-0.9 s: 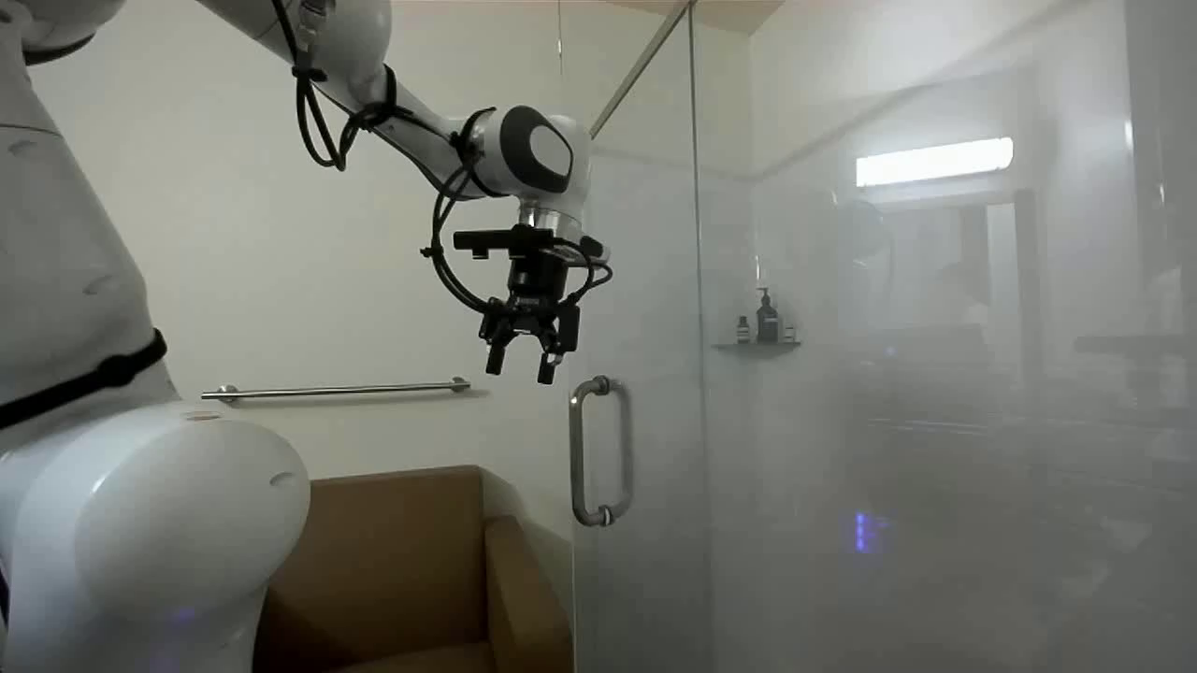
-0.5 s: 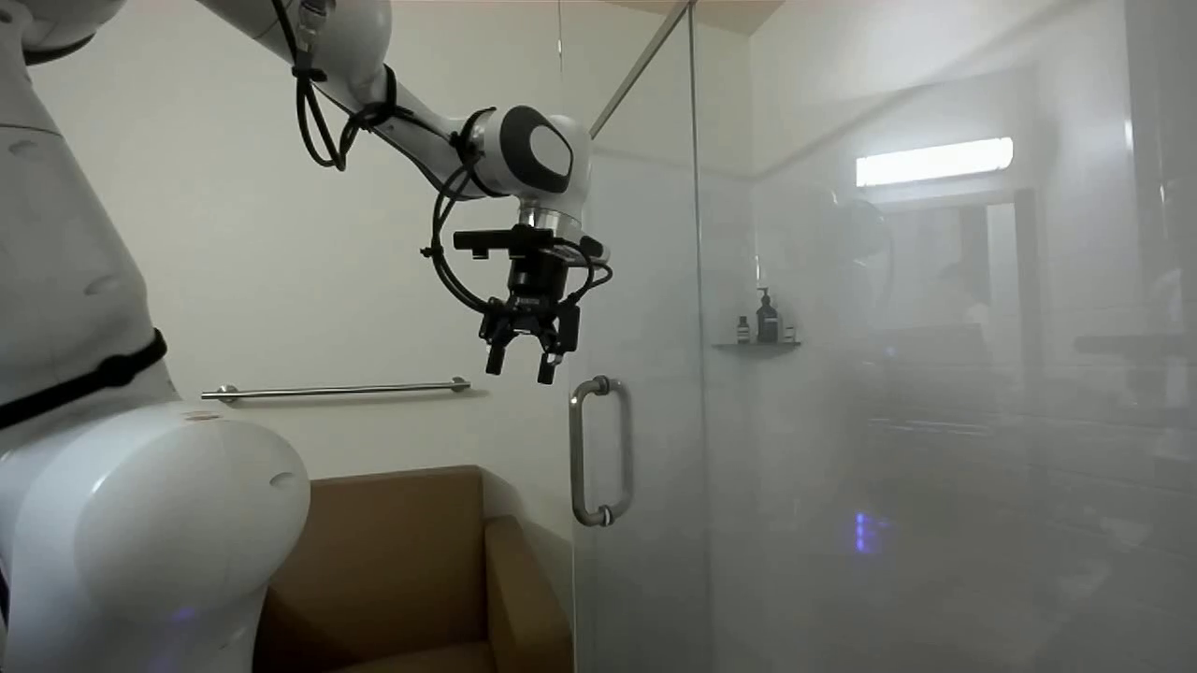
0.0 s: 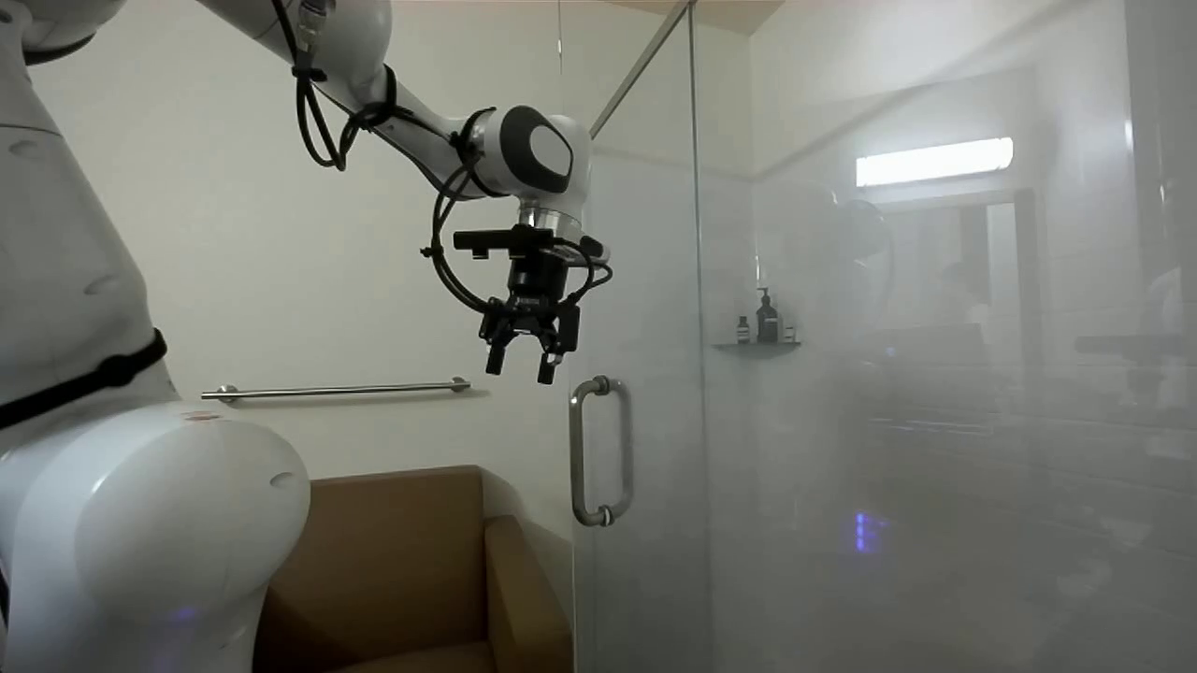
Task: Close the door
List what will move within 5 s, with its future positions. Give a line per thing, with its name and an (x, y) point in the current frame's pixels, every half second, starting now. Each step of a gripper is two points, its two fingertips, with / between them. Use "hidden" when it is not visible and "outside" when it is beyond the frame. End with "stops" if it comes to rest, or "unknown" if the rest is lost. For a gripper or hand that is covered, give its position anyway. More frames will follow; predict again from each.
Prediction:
gripper: (543, 383)/(496, 375) (543, 383)/(497, 375) (563, 376)/(518, 369) (576, 368)/(532, 361) (598, 354)/(555, 349) (607, 350)/(563, 345) (610, 352)/(567, 348) (618, 350)/(576, 347) (646, 381)/(604, 376) (734, 494)/(685, 476) (762, 511)/(711, 493)

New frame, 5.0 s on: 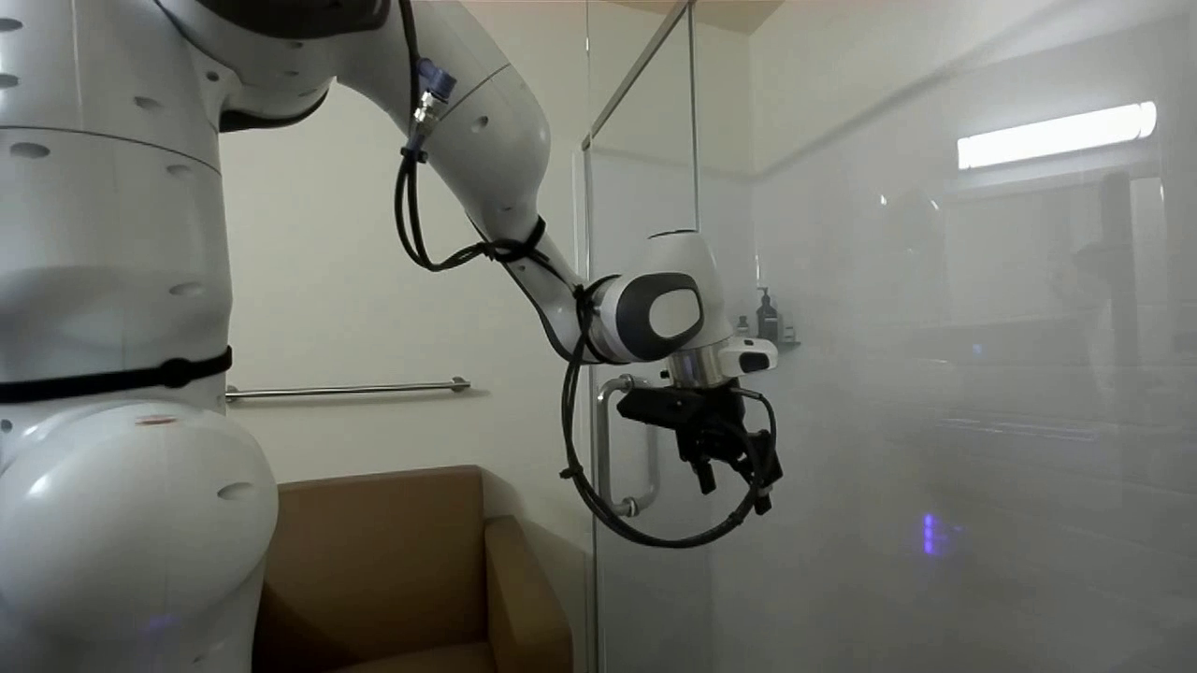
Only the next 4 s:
glass shower door with metal handle: (885, 336) (899, 336) (922, 336) (945, 336) stops
gripper: (762, 511)/(711, 493) (780, 510)/(730, 491) (810, 501)/(763, 484) (834, 503)/(787, 487) (831, 510)/(785, 495) (777, 507)/(724, 499) (705, 491)/(646, 484) (667, 437)/(610, 434) (644, 366)/(589, 362)

